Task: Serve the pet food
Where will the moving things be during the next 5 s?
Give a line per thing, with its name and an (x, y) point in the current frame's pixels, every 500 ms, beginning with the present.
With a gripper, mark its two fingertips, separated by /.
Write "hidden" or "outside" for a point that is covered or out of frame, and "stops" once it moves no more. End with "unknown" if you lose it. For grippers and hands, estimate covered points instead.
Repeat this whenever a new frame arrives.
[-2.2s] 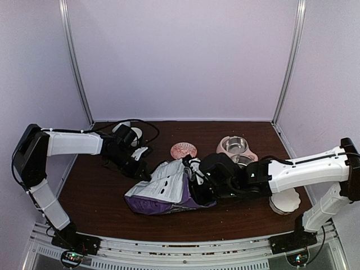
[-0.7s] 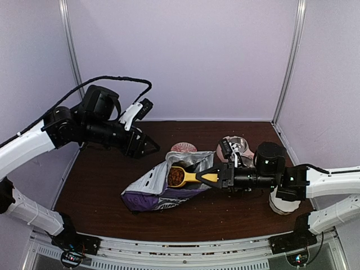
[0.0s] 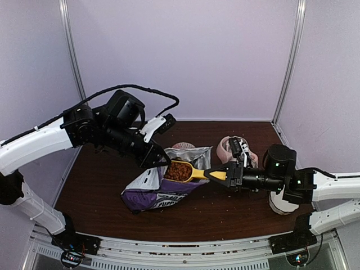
purple pet food bag: (164, 181) (162, 177) (162, 176) (162, 175) (160, 172) (157, 168) (153, 164) (151, 161) stops
yellow plastic scoop: (192, 173) (198, 166) (201, 163) (202, 160) (203, 150) (216, 140) (230, 130) (243, 132) (251, 147) (254, 161) (256, 170)
robot's left gripper: (166, 159)/(169, 162) (161, 156)/(162, 156) (162, 155)/(162, 155) (163, 154)/(163, 154) (163, 151)/(164, 151) (158, 145)/(159, 145) (142, 136)/(142, 136) (138, 135)/(138, 135) stops
robot's right gripper: (205, 172)/(206, 175) (219, 167)/(220, 170) (223, 163)/(223, 167) (224, 160)/(224, 164) (226, 153)/(225, 158) (229, 143)/(228, 148) (245, 129)/(243, 134) (259, 137)/(257, 141) (266, 154)/(265, 158) (267, 166)/(266, 171) (265, 176)/(266, 180)

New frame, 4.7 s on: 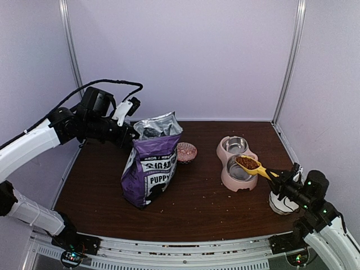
purple pet food bag: (151, 161) (151, 161) (151, 161) (150, 161) (150, 161) (152, 163) (154, 165) (155, 167) (158, 171) (162, 182) (166, 186)
yellow plastic scoop: (255, 167) (257, 171) (259, 168) (260, 165) (261, 163) (245, 149) (227, 137) (204, 136) (189, 149) (181, 175) (187, 184)
robot's left gripper: (137, 136)/(138, 136) (137, 136)/(137, 136) (138, 137)/(138, 137) (138, 137)/(138, 137) (138, 137)/(138, 137) (138, 139)/(138, 139) (149, 146)/(149, 146) (153, 151)/(153, 151) (154, 151)/(154, 151) (168, 166)/(168, 166) (174, 173)/(179, 185)
robot's right gripper: (267, 171)/(266, 175) (267, 174)/(268, 178) (269, 168)/(270, 172) (268, 163)/(271, 167) (267, 158)/(271, 160) (269, 151)/(273, 152) (241, 137)/(243, 138) (216, 130)/(218, 130) (209, 144)/(214, 144) (187, 172)/(193, 171) (192, 180)/(197, 179)

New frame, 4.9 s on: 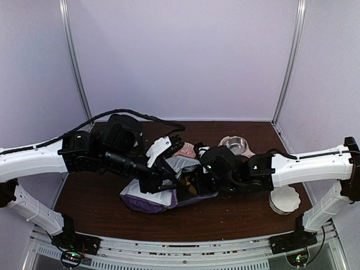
purple pet food bag: (166, 186) (168, 188) (169, 190) (169, 190) (165, 187) (162, 186) (160, 188) (157, 192) (155, 194) (153, 192) (151, 190)
yellow plastic scoop: (186, 183) (193, 190) (195, 191) (195, 191) hidden hidden hidden hidden (169, 198) (171, 193) (174, 188)
robot's left gripper: (177, 176)/(180, 185) (127, 146)/(140, 151) (133, 176)/(145, 180) (142, 179)/(147, 179) (143, 178)/(144, 178) (142, 179)/(142, 179) (140, 182)/(140, 182) (135, 178)/(142, 180) (134, 143)/(144, 149) (162, 169)/(170, 182) (164, 175)/(164, 175)
robot's right gripper: (191, 179)/(196, 178) (196, 187)/(201, 186) (197, 190)/(201, 188) (196, 189)/(200, 188) (186, 185)/(190, 184) (176, 190)/(180, 189) (170, 198)/(173, 197) (169, 202)/(172, 202) (172, 199)/(174, 201) (178, 190)/(180, 193) (183, 188)/(185, 191)

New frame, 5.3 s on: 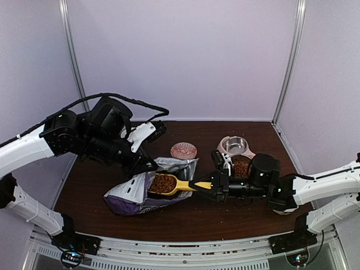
purple pet food bag: (150, 188) (147, 184) (147, 182) (147, 180) (147, 178) (148, 175) (149, 171) (146, 168) stops
yellow plastic scoop: (175, 184) (179, 178) (181, 176) (182, 173) (185, 167) (190, 159) (203, 143) (230, 123) (247, 130) (250, 138) (249, 147)
robot's left gripper: (156, 167)/(156, 167) (150, 156)/(150, 156) (150, 154)/(150, 154) (151, 152)/(151, 152) (151, 148)/(151, 148) (148, 144)/(148, 144) (145, 139)/(145, 139) (140, 136)/(140, 136) (134, 135)/(134, 135) stops
robot's right gripper: (190, 184)/(190, 187) (201, 176)/(201, 179) (202, 176)/(202, 179) (202, 174)/(202, 178) (207, 169)/(206, 172) (212, 161)/(211, 165) (223, 146)/(222, 151) (247, 127)/(246, 132) (260, 135)/(259, 139) (260, 140)/(260, 144) (258, 148)/(258, 153)

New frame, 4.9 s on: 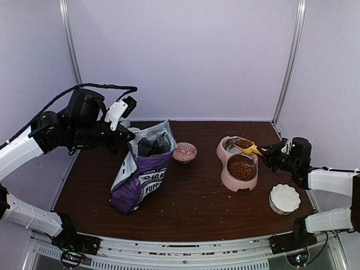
purple pet food bag: (143, 167) (143, 167) (143, 167) (143, 167) (143, 167) (143, 167) (145, 169) (146, 171) (148, 173) (151, 179) (158, 188)
yellow plastic scoop: (249, 147) (249, 147) (249, 147) (249, 147) (250, 144) (251, 143) (245, 137) (237, 131) (227, 130) (196, 160) (180, 183)
robot's left gripper: (133, 136)/(133, 136) (133, 136)/(133, 136) (132, 136)/(132, 136) (132, 136)/(132, 136) (131, 136)/(131, 136) (132, 137)/(132, 137) (133, 138)/(133, 138) (134, 139)/(134, 139) (144, 147)/(144, 147) (150, 151)/(150, 151) (181, 177)/(181, 177)
robot's right gripper: (258, 147)/(259, 152) (256, 147)/(257, 151) (256, 146)/(257, 150) (256, 145)/(257, 148) (257, 142)/(259, 145) (258, 140)/(261, 143) (260, 137)/(264, 139) (263, 134)/(267, 135) (244, 130)/(246, 131) (207, 156)/(211, 155) (183, 185)/(188, 183)

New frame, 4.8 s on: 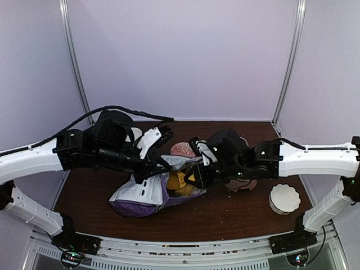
purple pet food bag: (156, 187) (162, 191) (160, 190) (154, 191) (149, 193) (147, 193) (146, 191) (142, 189) (139, 185) (137, 182) (136, 179)
yellow plastic scoop: (179, 179) (182, 189) (179, 190) (171, 195) (164, 201) (165, 197) (168, 191) (169, 185) (171, 178) (177, 170) (182, 164)
robot's left gripper: (170, 168)/(170, 168) (163, 156)/(171, 165) (118, 177)/(131, 179) (128, 184)/(128, 184) (127, 184)/(127, 184) (120, 161)/(133, 163) (151, 157)/(162, 168) (159, 172)/(160, 175) (151, 164)/(151, 165) (146, 158)/(146, 158) (144, 153)/(144, 153)
robot's right gripper: (186, 178)/(191, 177) (187, 188)/(192, 187) (183, 189)/(187, 188) (174, 194)/(179, 193) (164, 206)/(167, 205) (171, 192)/(173, 194) (176, 188)/(177, 191) (182, 183)/(183, 186) (191, 178)/(191, 182) (200, 170)/(200, 174) (204, 164)/(203, 169)

